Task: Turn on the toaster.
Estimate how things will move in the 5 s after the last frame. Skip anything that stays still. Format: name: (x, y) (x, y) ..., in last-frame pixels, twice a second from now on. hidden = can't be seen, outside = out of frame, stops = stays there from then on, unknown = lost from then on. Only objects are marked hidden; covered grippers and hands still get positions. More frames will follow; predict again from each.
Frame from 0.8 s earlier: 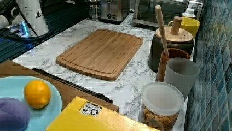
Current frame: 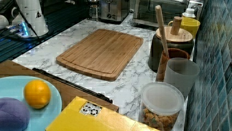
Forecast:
toaster lever: (108, 1) (108, 1) (108, 1) (108, 1) (108, 1) (108, 1) (108, 1) (108, 1) (108, 1) (108, 5) (108, 9)

